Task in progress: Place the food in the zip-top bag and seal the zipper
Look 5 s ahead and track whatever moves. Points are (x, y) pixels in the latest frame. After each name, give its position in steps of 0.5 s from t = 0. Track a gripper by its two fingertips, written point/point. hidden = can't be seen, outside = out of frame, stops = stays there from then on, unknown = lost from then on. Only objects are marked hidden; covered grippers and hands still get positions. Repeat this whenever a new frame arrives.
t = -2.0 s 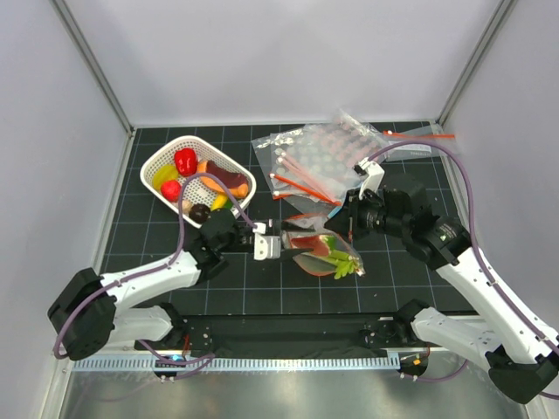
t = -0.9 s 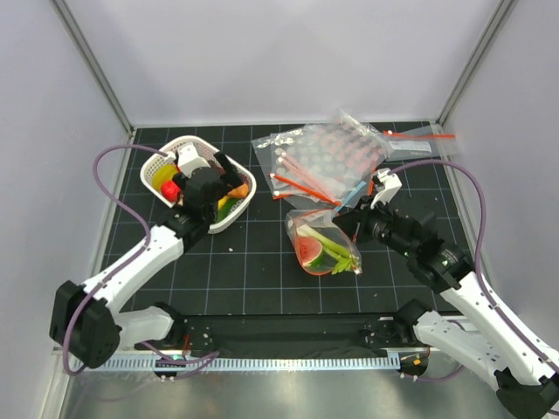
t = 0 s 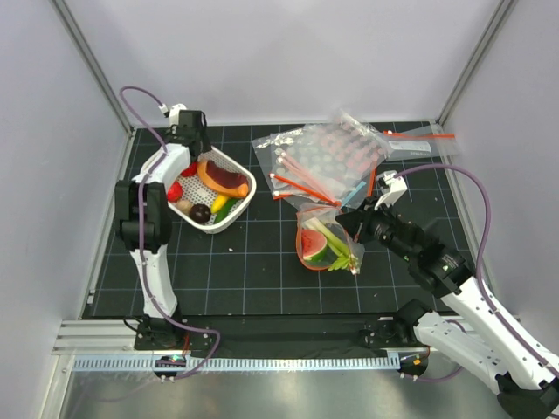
clear zip-top bag with orange zipper: (328, 239) (328, 239) (327, 236) (326, 236) (327, 237) (333, 237) (347, 235) (343, 236) (344, 237) (332, 235) (345, 238)
watermelon slice: (314, 246) (314, 245) (313, 242) (312, 241) (313, 242) (318, 242) (332, 237) (328, 241) (328, 244) (319, 242) (331, 243)
green celery stalk: (332, 242) (332, 241) (332, 239) (332, 239) (332, 239) (337, 242) (343, 241) (340, 244) (343, 247) (335, 244) (347, 248)
red bell pepper: (185, 163) (186, 167) (203, 153) (241, 166) (296, 193) (330, 219) (330, 216) (340, 224) (341, 227) (327, 223) (344, 225)
robot's left gripper: (174, 158)/(199, 148) (182, 169)/(196, 164) (201, 167)/(215, 159) (255, 186)/(267, 183) (291, 201)/(302, 208) (319, 221)/(330, 234) (315, 211)/(336, 227) (302, 209)/(327, 225) (306, 210)/(317, 215) (290, 198)/(307, 205) (228, 181)/(261, 180)
robot's right gripper: (338, 217)/(338, 217) (338, 217)/(338, 217) (337, 216)/(337, 216) (336, 215)/(336, 215) (336, 216)/(336, 216) (345, 213)/(345, 213) (354, 211)/(354, 211) (354, 211)/(354, 211) (354, 211)/(354, 211) (350, 212)/(350, 212) (355, 210)/(355, 210)

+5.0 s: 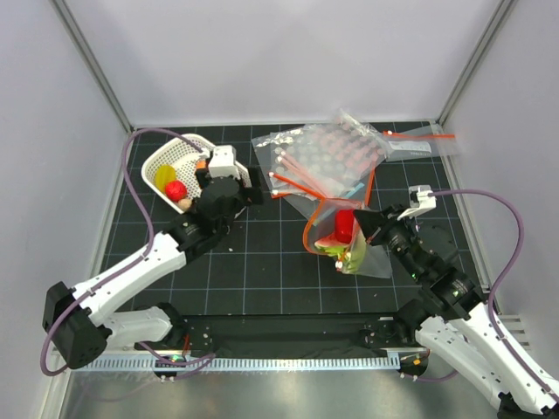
clear zip-top bag with orange zipper: (347, 238) (338, 237) (339, 237) (339, 237) (339, 237) (339, 237) (338, 237) (338, 237) (337, 237) (321, 243) (309, 238)
watermelon slice: (332, 244) (325, 244) (326, 244) (326, 244) (326, 244) (326, 244) (325, 244) (325, 244) (324, 244) (305, 257) (295, 250)
green celery stalk: (348, 249) (342, 244) (341, 244) (341, 244) (341, 244) (341, 244) (341, 245) (339, 246) (338, 247) (320, 254) (311, 247)
red bell pepper: (346, 225) (333, 224) (334, 223) (335, 223) (335, 223) (335, 223) (333, 223) (331, 222) (329, 221) (313, 239) (299, 233)
dark purple round fruit: hidden hidden (198, 211) (199, 212) (200, 215) hidden hidden hidden (314, 230) (306, 225) (296, 218)
robot's left gripper: (225, 181)/(258, 179) (196, 190)/(221, 177) (187, 201)/(207, 184) (181, 204)/(200, 189) (186, 212)/(205, 198) (191, 217)/(204, 206) (202, 202)/(217, 189) (277, 197)/(293, 196) (320, 218)/(333, 233) (312, 210)/(326, 227) (298, 202)/(314, 219)
robot's right gripper: (355, 210)/(355, 210) (354, 212)/(354, 212) (352, 212)/(352, 212) (352, 212)/(352, 212) (352, 212)/(352, 212) (351, 211)/(351, 211) (350, 212)/(350, 212) (344, 213)/(344, 213) (338, 214)/(338, 214) (328, 215)/(328, 215) (313, 211)/(313, 211)

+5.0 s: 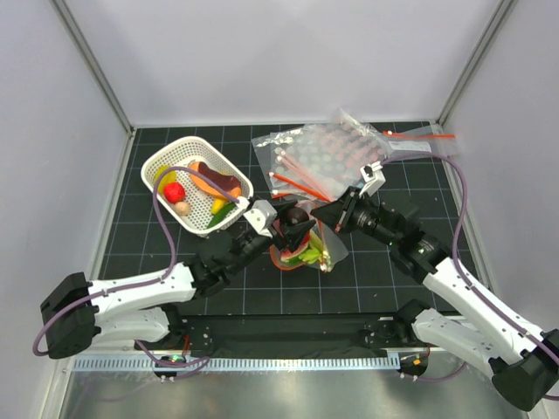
clear zip-top bag with orange zipper: (309, 237) (314, 238) (321, 238) (328, 238) (327, 237) (294, 237) (248, 239) (262, 234) (253, 226) (238, 224) (249, 221)
watermelon slice: (295, 250) (300, 252) (308, 253) (316, 254) (315, 251) (287, 243) (237, 241) (254, 239) (245, 231) (230, 228) (242, 227)
green celery stalk: (311, 247) (317, 247) (325, 247) (333, 246) (334, 246) (298, 251) (239, 259) (265, 254) (257, 248) (240, 246) (256, 242)
red bell pepper: (299, 233) (304, 236) (311, 234) (318, 232) (317, 230) (293, 226) (257, 229) (259, 220) (251, 211) (235, 208) (246, 208)
dark purple round fruit: (296, 218) (302, 222) (308, 233) (312, 244) (311, 244) (287, 242) (244, 249) (263, 244) (255, 236) (241, 233) (257, 230)
robot's left gripper: (298, 202)/(314, 219) (303, 207)/(319, 224) (303, 204)/(327, 230) (293, 199)/(318, 213) (304, 222)/(304, 222) (264, 201)/(264, 201) (251, 196)/(251, 196) (249, 186)/(249, 186) (230, 179)/(230, 179) (225, 175)/(225, 175) (232, 176)/(232, 176)
robot's right gripper: (313, 211)/(313, 211) (320, 213)/(320, 213) (327, 211)/(327, 211) (337, 210)/(337, 210) (341, 209)/(341, 209) (311, 221)/(323, 217) (285, 257)/(293, 240) (275, 274)/(287, 250) (267, 283)/(281, 254) (261, 286)/(279, 253) (260, 273)/(281, 247)

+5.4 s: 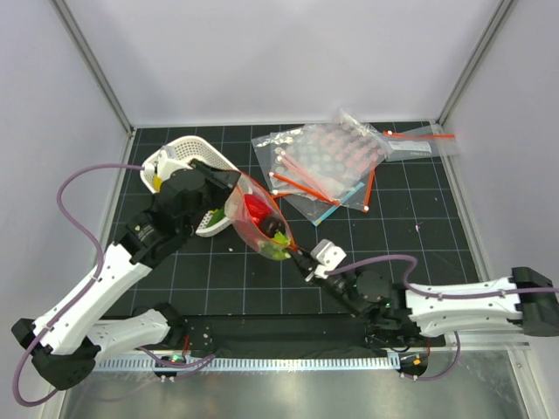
clear zip-top bag with orange zipper: (259, 217) (281, 266) (285, 271) (294, 277) (291, 276) (292, 277) (293, 278) (293, 278) (291, 276) (288, 274) (293, 276)
watermelon slice: (253, 225) (285, 286) (283, 287) (281, 289) (282, 292) (282, 291) (278, 286) (277, 285) (275, 284) (273, 282) (277, 288)
green celery stalk: (270, 238) (298, 274) (300, 281) (307, 285) (304, 281) (307, 282) (307, 284) (305, 283) (304, 281) (301, 278) (306, 279)
red bell pepper: (256, 209) (272, 273) (273, 274) (278, 272) (278, 267) (278, 266) (279, 274) stops
dark purple round fruit: (272, 227) (292, 264) hidden (299, 276) hidden hidden (299, 276) (297, 275) (296, 274) (294, 271) (299, 275)
robot's left gripper: (234, 177)/(237, 172) (239, 187)/(266, 189) (278, 206)/(294, 234) (298, 231)/(302, 264) (299, 241)/(300, 275) (299, 240)/(301, 277) (300, 259)/(300, 259) (300, 258)/(300, 258) (295, 260)/(295, 260) (290, 257)/(290, 257) (291, 252)/(293, 259)
robot's right gripper: (286, 245)/(288, 242) (288, 249)/(289, 246) (287, 265)/(288, 262) (302, 263)/(303, 261) (303, 262)/(304, 259) (301, 262)/(302, 259) (302, 262)/(304, 259) (299, 266)/(307, 250) (297, 272)/(309, 246) (302, 266)/(310, 248) (307, 258)/(307, 258)

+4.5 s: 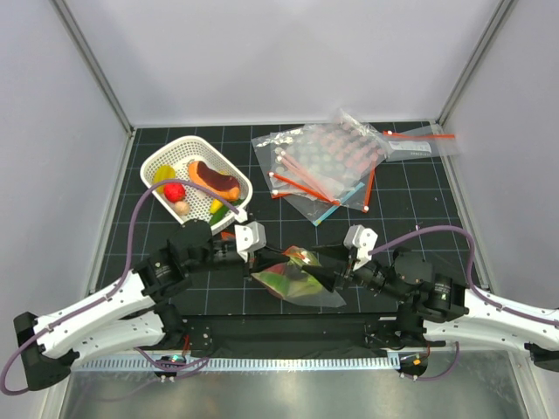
clear zip-top bag with orange zipper: (288, 274) (293, 277) (289, 280) (285, 284) (285, 288) (285, 288) (280, 288) (283, 286) (274, 288) (269, 291) (265, 291)
watermelon slice: (273, 282) (277, 288) (275, 292) (264, 292) (264, 297) (264, 297) (261, 298) (274, 297) (269, 301) (265, 305) (261, 306)
green celery stalk: (301, 278) (306, 279) (302, 282) (296, 287) (298, 291) (298, 291) (295, 291) (304, 283) (299, 285) (295, 288) (292, 290)
red bell pepper: (275, 271) (277, 273) (273, 277) (267, 279) (268, 281) (268, 281) (264, 283) (274, 281) (266, 283) (260, 288) (256, 290)
dark purple round fruit: (294, 271) (299, 276) (296, 280) (289, 283) (291, 285) (291, 285) (289, 285) (300, 283) (293, 283) (288, 285) (285, 286)
robot's left gripper: (290, 257)/(290, 257) (291, 252)/(293, 259) (296, 252)/(298, 262) (295, 262)/(295, 262) (300, 266)/(300, 266) (300, 266)/(300, 266) (298, 265)/(298, 265) (294, 260)/(294, 260) (286, 254)/(286, 254) (293, 262)/(293, 262) (294, 265)/(294, 268)
robot's right gripper: (302, 266)/(310, 248) (307, 258)/(307, 258) (298, 264)/(298, 264) (295, 272)/(302, 254) (298, 268)/(298, 268) (296, 274)/(298, 266) (292, 276)/(295, 265) (303, 263)/(304, 260) (291, 277)/(300, 253) (295, 274)/(304, 247) (295, 264)/(295, 264)

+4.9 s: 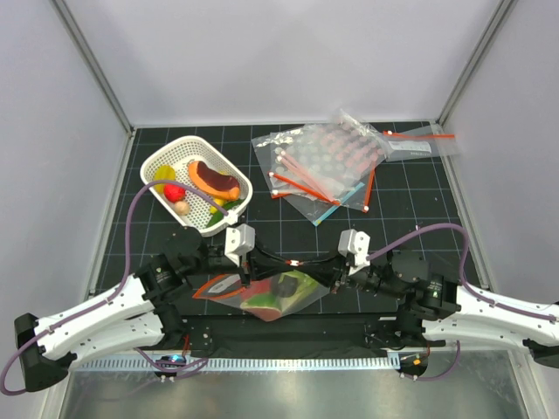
clear zip-top bag with orange zipper: (266, 292) (265, 288) (265, 289) (278, 283) (295, 275) (313, 266) (334, 257) (337, 252) (309, 244) (281, 222) (275, 213)
watermelon slice: (261, 306) (263, 304) (263, 304) (274, 299) (289, 292) (305, 285) (323, 277) (324, 270) (296, 261) (273, 240) (266, 226)
green celery stalk: (293, 290) (291, 287) (291, 287) (303, 281) (318, 272) (335, 264) (355, 254) (360, 248) (330, 242) (302, 218) (289, 216)
red bell pepper: (256, 290) (256, 287) (256, 287) (266, 283) (280, 277) (294, 271) (309, 265) (312, 259) (288, 253) (260, 234) (254, 231)
dark purple round fruit: (285, 286) (286, 285) (286, 285) (297, 278) (312, 270) (326, 262) (342, 254) (346, 249) (320, 243) (293, 222) hidden
robot's left gripper: (294, 266)/(294, 267) (291, 249)/(291, 281) (298, 259)/(298, 265) (298, 259)/(298, 259) (298, 256)/(298, 257) (299, 254)/(299, 255) (298, 248)/(298, 249) (278, 241)/(278, 241) (249, 225)/(250, 226) (231, 209)/(233, 210) (212, 206)/(244, 208)
robot's right gripper: (295, 263)/(295, 263) (293, 264)/(293, 264) (292, 265)/(292, 265) (299, 262)/(299, 262) (321, 250)/(321, 250) (348, 231)/(348, 231) (385, 219)/(385, 219) (385, 220)/(385, 220) (349, 213)/(349, 213) (317, 187)/(333, 186) (322, 184)/(352, 187)

